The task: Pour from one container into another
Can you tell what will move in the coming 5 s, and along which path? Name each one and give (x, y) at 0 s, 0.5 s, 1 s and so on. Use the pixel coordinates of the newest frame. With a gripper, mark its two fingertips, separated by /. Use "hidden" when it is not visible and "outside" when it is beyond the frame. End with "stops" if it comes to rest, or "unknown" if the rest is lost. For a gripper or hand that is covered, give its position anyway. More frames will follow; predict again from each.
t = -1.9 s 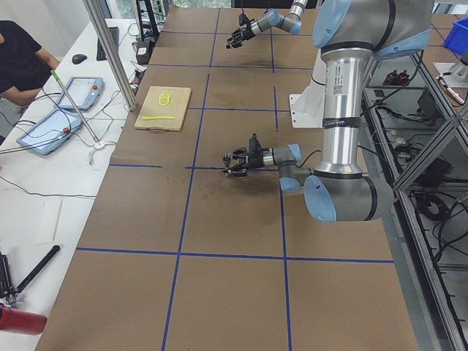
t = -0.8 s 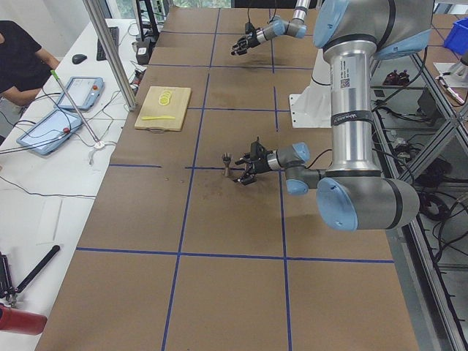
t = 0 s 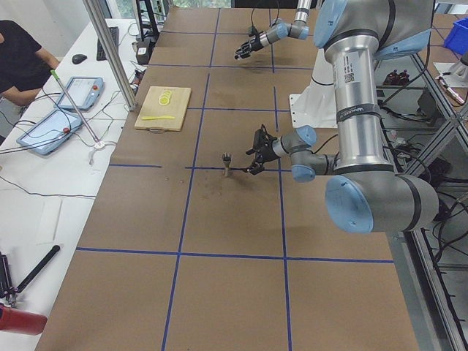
robot's left gripper: (243, 171)/(246, 155) (245, 168)/(248, 152) (244, 167)/(247, 151) (244, 165)/(248, 149) (245, 164)/(248, 148) (244, 163)/(247, 147) (242, 162)/(246, 146) (242, 162)/(246, 146) (242, 159)/(246, 143) (242, 151)/(248, 135) (240, 149)/(246, 132)
robot's right gripper: (234, 59)/(234, 55) (236, 61)/(237, 57) (237, 63)/(237, 59) (237, 64)/(237, 60) (237, 64)/(238, 58) (238, 64)/(239, 57) (238, 64)/(238, 57) (238, 63)/(239, 56) (240, 58)/(240, 51) (246, 61)/(246, 55) (254, 58)/(252, 52)

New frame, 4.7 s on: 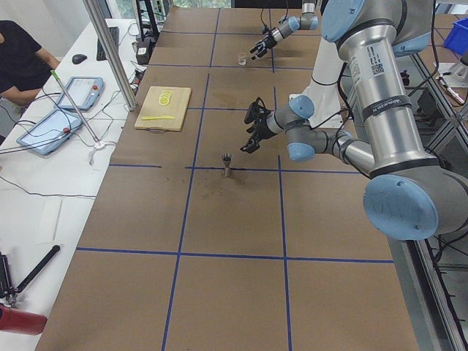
robot's left gripper: (241, 150)/(247, 133) (239, 148)/(246, 131) (230, 145)/(239, 129) (216, 148)/(227, 132) (201, 155)/(213, 139) (176, 170)/(189, 154) (158, 189)/(172, 171) (186, 247)/(197, 223) (190, 256)/(200, 231) (185, 251)/(196, 227) (182, 253)/(194, 227)
robot's right gripper: (250, 60)/(249, 54) (258, 56)/(255, 51) (260, 49)/(257, 45) (247, 42)/(246, 37) (232, 33)/(231, 25) (230, 19)/(227, 11) (233, 8)/(229, 1) (233, 10)/(231, 3) stops

